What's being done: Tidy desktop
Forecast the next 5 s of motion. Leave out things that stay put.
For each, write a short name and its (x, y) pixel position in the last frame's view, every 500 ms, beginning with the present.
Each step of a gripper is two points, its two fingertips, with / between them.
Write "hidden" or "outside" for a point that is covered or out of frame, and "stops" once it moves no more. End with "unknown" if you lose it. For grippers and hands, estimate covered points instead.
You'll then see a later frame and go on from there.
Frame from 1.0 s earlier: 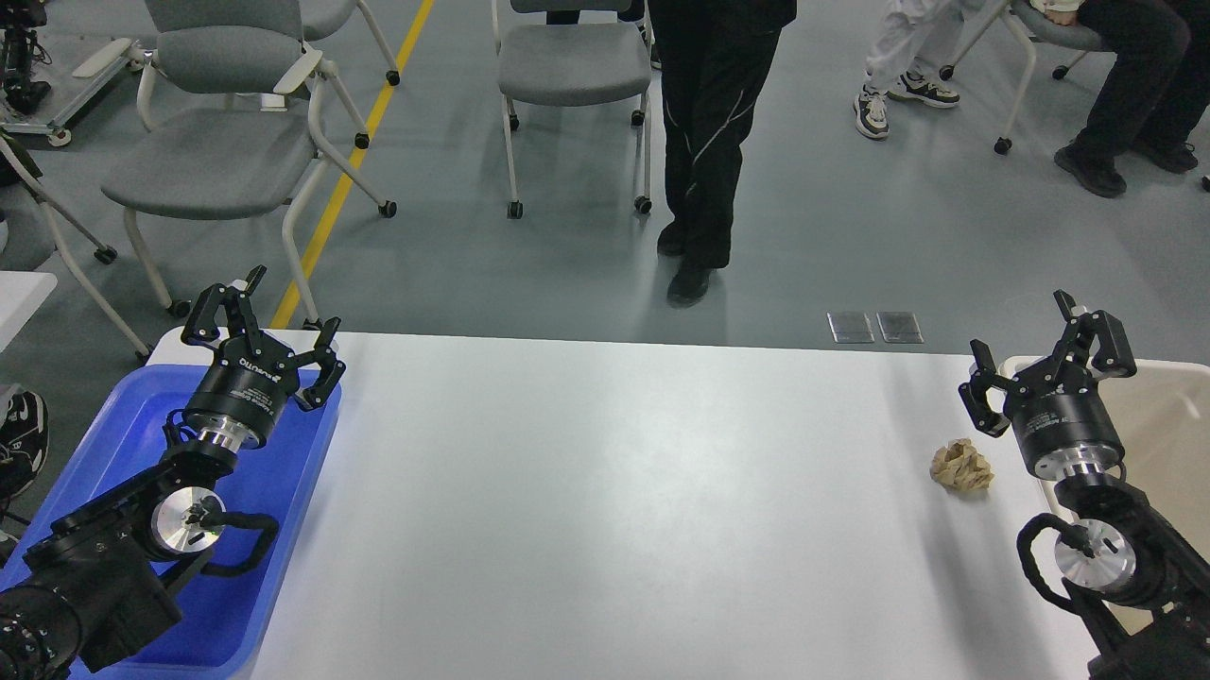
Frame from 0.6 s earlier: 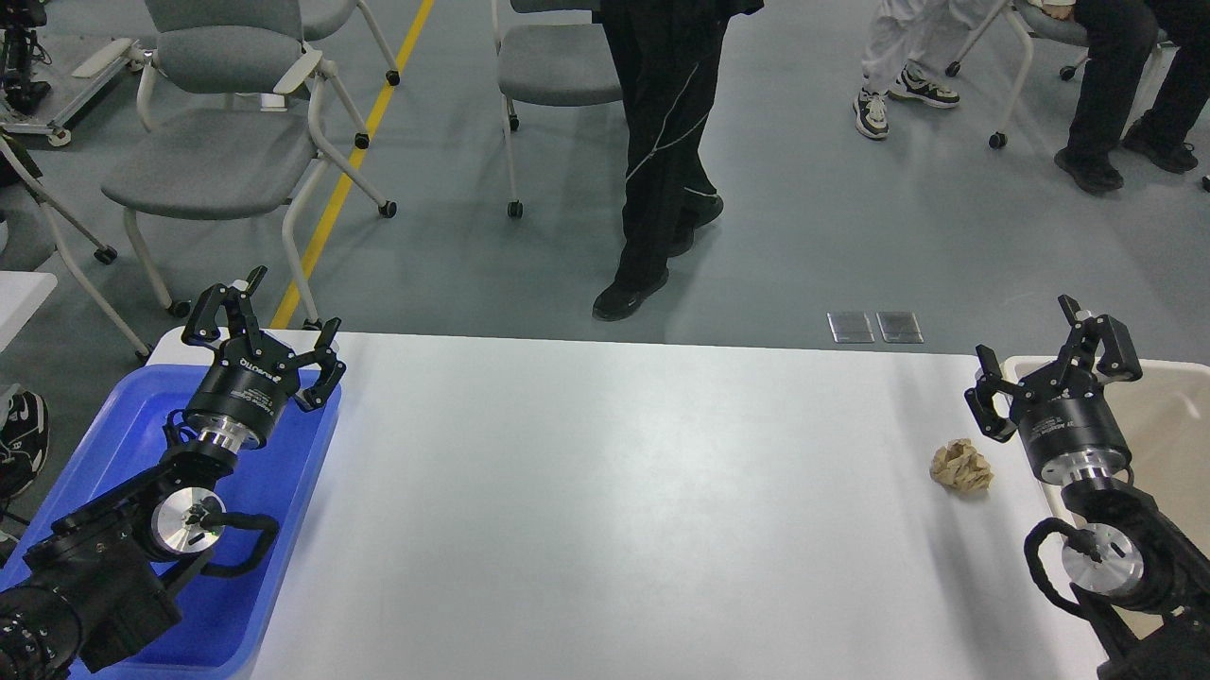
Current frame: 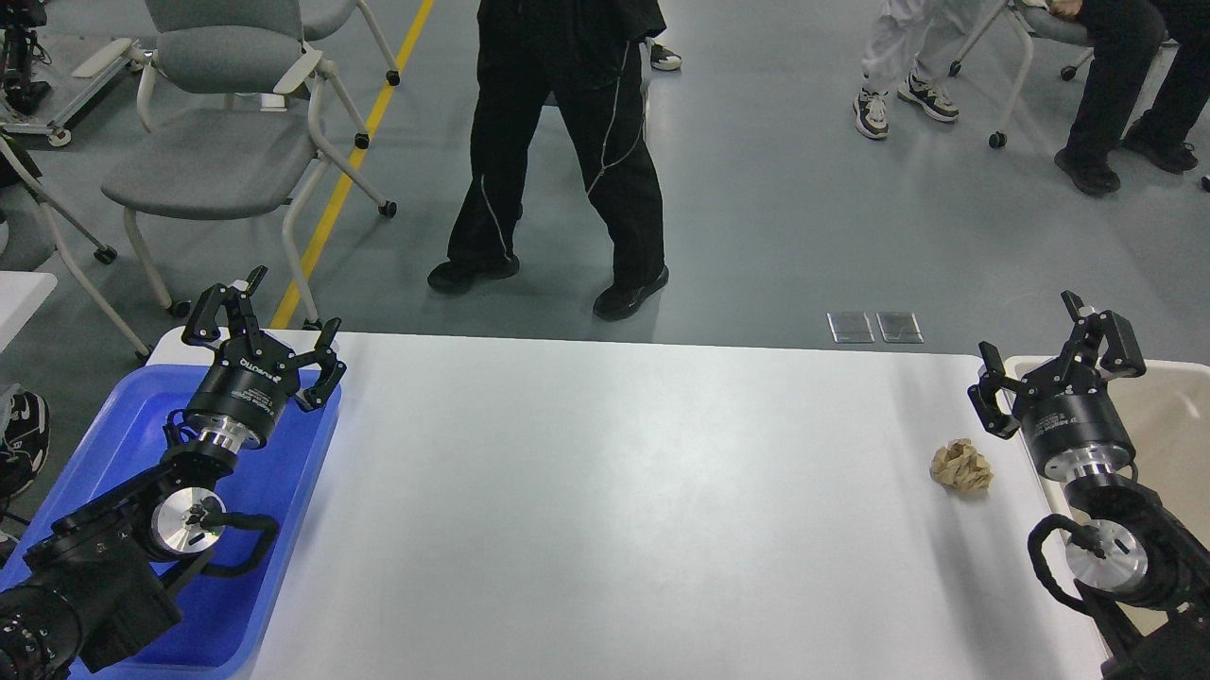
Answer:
robot's right gripper: (1084, 295)/(1006, 338) (1091, 287)/(1016, 334) (1050, 274)/(1000, 334) (1012, 295)/(1016, 353) (973, 363)/(1026, 392) (947, 398)/(1009, 415) (929, 416)/(993, 431) (927, 420)/(990, 437) (930, 431)/(989, 448) (953, 443)/(953, 443) (951, 447)/(951, 447)

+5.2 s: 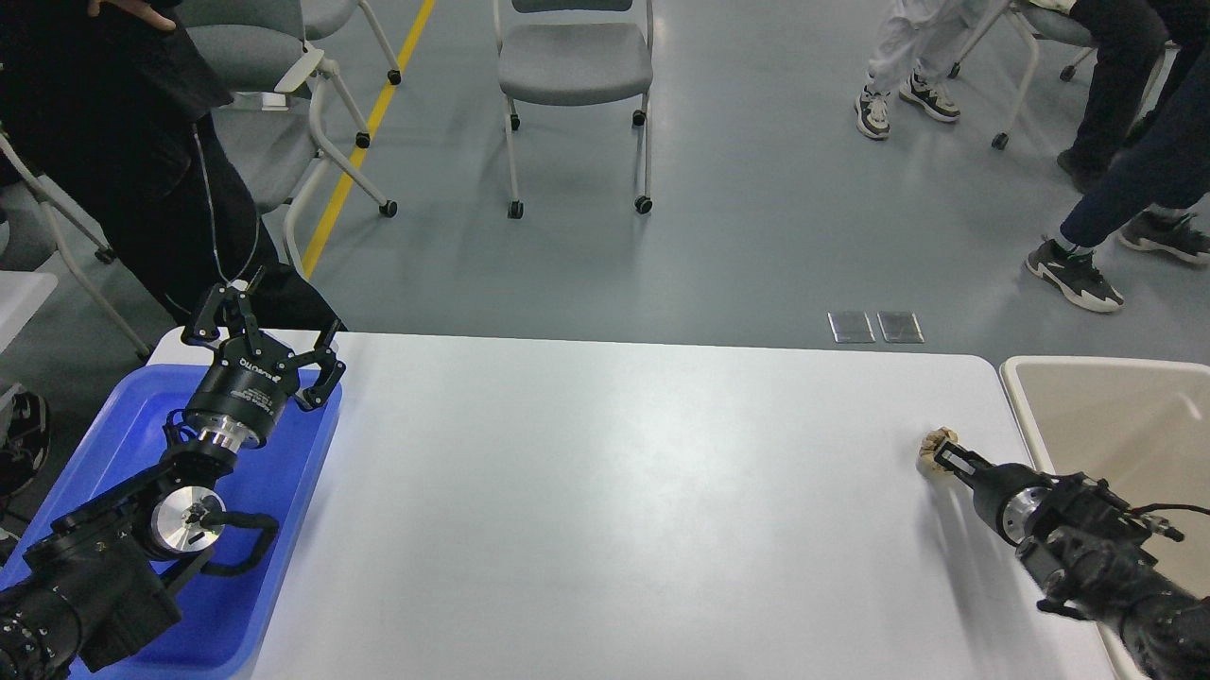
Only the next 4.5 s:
crumpled brown paper ball: (940, 450) (970, 390) (1028, 340) (1126, 294) (1208, 259) hidden hidden (1197, 487) hidden hidden
robot's right gripper: (948, 434)/(948, 434) (979, 374)/(979, 374) (1033, 323)/(1033, 323) (1182, 270)/(1182, 270) outside outside outside outside outside/(1205, 408) (1106, 281)/(1041, 333)

